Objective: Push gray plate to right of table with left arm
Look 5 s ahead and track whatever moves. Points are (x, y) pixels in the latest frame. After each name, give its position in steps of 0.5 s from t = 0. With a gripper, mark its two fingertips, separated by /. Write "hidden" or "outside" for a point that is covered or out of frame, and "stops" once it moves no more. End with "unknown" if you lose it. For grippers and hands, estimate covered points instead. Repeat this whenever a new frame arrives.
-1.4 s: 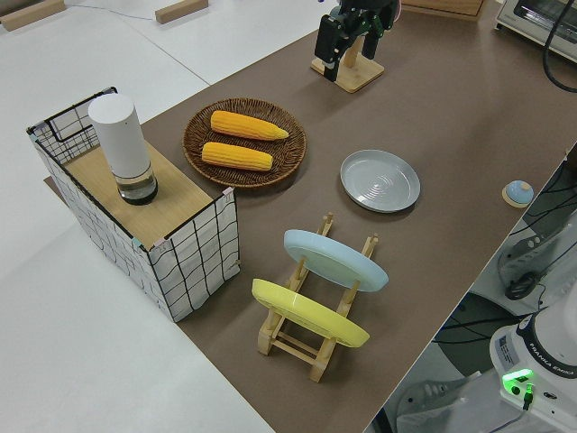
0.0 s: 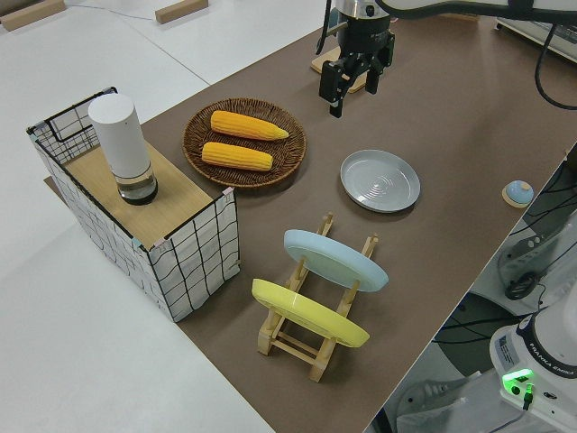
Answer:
gray plate: (380, 180) (380, 180) (380, 180) (381, 181) (381, 181) (381, 182) (404, 161) (426, 141) (447, 123) (468, 105) (478, 95)
black robot gripper: (335, 115)/(371, 92) (344, 158)/(376, 133) (353, 200)/(381, 173) (357, 214)/(379, 192) (359, 209)/(373, 195) (361, 205)/(366, 199) (384, 184)/(389, 178) (408, 163)/(412, 158) (432, 143)/(436, 138) (455, 124)/(459, 118) (465, 113)/(469, 108)

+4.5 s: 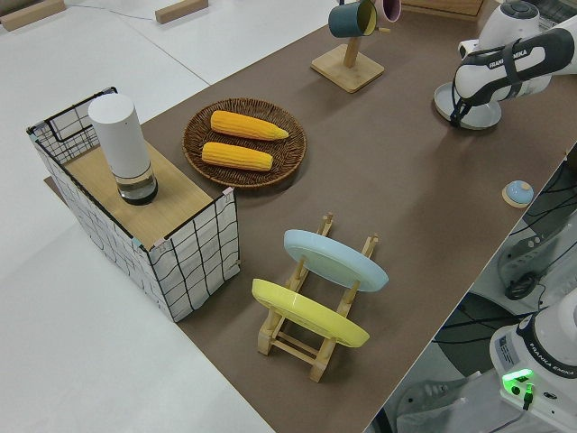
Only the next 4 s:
gray plate: (467, 106) (477, 95) stops
black robot gripper: (454, 124)/(458, 119) (465, 113)/(468, 109) (459, 113)/(468, 102) (451, 113)/(468, 95) (430, 112)/(452, 90) (395, 108)/(421, 86) (360, 104)/(391, 82) (341, 93)/(375, 72) (334, 83)/(370, 61)

